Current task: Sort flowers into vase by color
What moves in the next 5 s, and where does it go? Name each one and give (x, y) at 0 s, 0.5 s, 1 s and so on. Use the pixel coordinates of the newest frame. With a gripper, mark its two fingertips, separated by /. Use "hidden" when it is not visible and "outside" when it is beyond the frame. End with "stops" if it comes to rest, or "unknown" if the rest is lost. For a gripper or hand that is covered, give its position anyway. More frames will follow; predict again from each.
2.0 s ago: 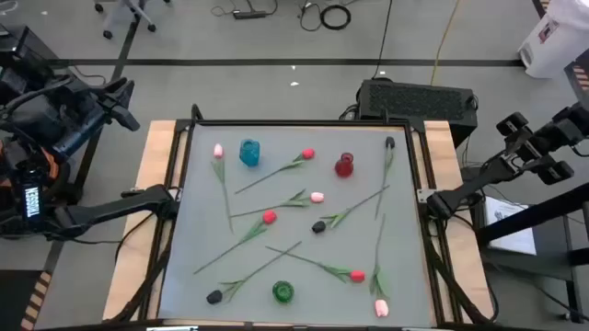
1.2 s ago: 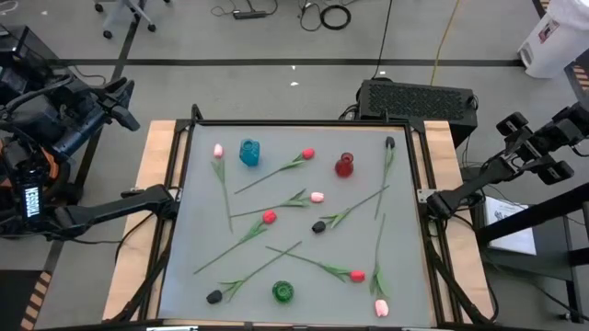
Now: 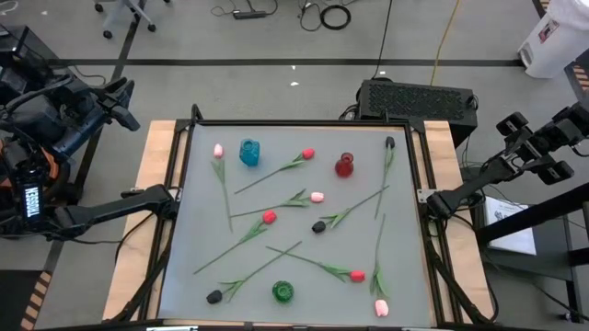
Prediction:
robot's right gripper: (516, 170)/(504, 157) (516, 170)/(504, 157) (516, 170)/(504, 157) (516, 170)/(504, 157) (516, 170)/(504, 157) (518, 168)/(506, 156) (538, 157)/(525, 143) (532, 112)/(519, 102) (473, 111)/(469, 103) (451, 103)/(453, 100) (430, 121)/(433, 115)

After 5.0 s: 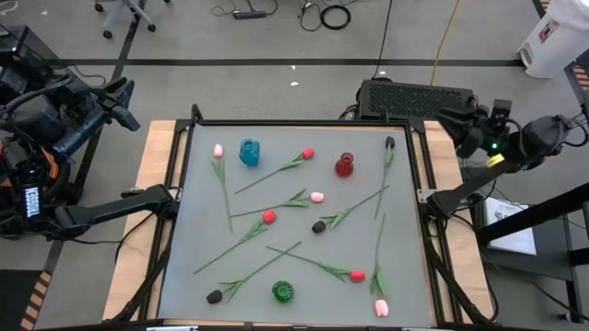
robot's right gripper: (431, 119)/(435, 113) (403, 157)/(405, 147) (396, 175)/(400, 163) (387, 174)/(394, 165) (395, 166)/(405, 160) (397, 157)/(407, 151) (391, 166)/(401, 163) (386, 165)/(396, 164) (384, 166)/(394, 167) (385, 162)/(395, 164) (387, 157)/(397, 159)

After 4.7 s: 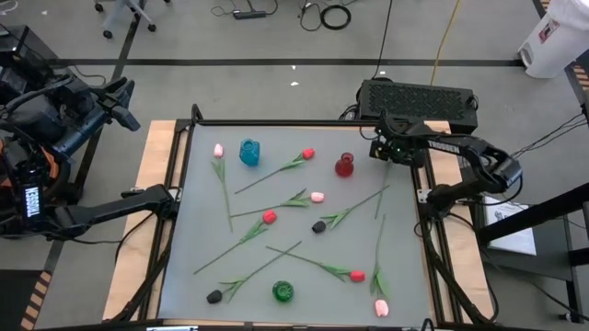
black tulip: (386, 173) (386, 173) (386, 173) (386, 173) (386, 173) (385, 173) (383, 165) (381, 156) (379, 144) (379, 116) (369, 100)
robot's right gripper: (388, 159)/(398, 161) (385, 159)/(394, 161) (384, 164)/(394, 165) (384, 163)/(393, 165) (384, 165)/(388, 165) (385, 165)/(385, 166) (384, 164)/(384, 164) (383, 151)/(383, 151) (374, 137)/(375, 137) (371, 109)/(371, 109) (367, 93)/(367, 93)

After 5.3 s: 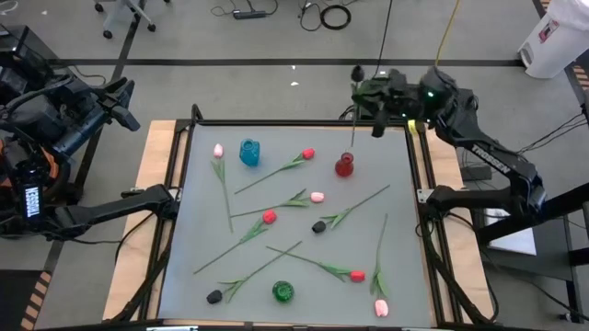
black tulip: (355, 100) (350, 100) (363, 108) (367, 113) (358, 113) (354, 116) (352, 120) (349, 127) stops
robot's right gripper: (351, 96)/(351, 95) (345, 97)/(345, 97) (362, 110)/(362, 110) (364, 109)/(364, 108) (354, 108)/(354, 108) (350, 110)/(350, 109) (348, 113)/(348, 113) (345, 120)/(347, 117) (344, 127)/(350, 117) (353, 131)/(358, 119) (352, 149)/(353, 135)

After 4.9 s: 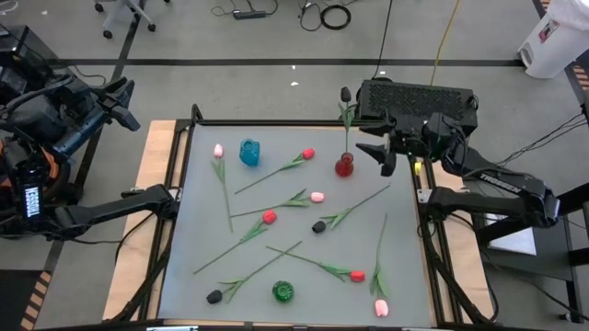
robot's right gripper: (354, 145)/(357, 130) (340, 174)/(338, 157) (349, 203)/(341, 186) (355, 217)/(345, 201) (350, 218)/(341, 204) (346, 224)/(338, 210) (339, 225)/(332, 213) (341, 221)/(336, 209) (341, 223)/(336, 210) (333, 217)/(331, 209) (332, 214)/(332, 213)

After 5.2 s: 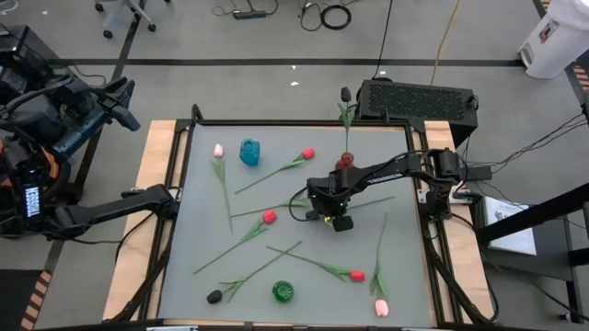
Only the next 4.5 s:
black tulip: (345, 209) (341, 204) (338, 193) (346, 161) (378, 132) (408, 126) (401, 134) (381, 131) (368, 124) (362, 122)
robot's right gripper: (332, 213)/(332, 213) (329, 209)/(329, 209) (325, 193)/(324, 192) (337, 157)/(337, 157) (373, 127)/(374, 127) (405, 121)/(405, 120) (397, 133)/(397, 132) (377, 125)/(378, 125) (365, 116)/(365, 116) (357, 119)/(357, 119)

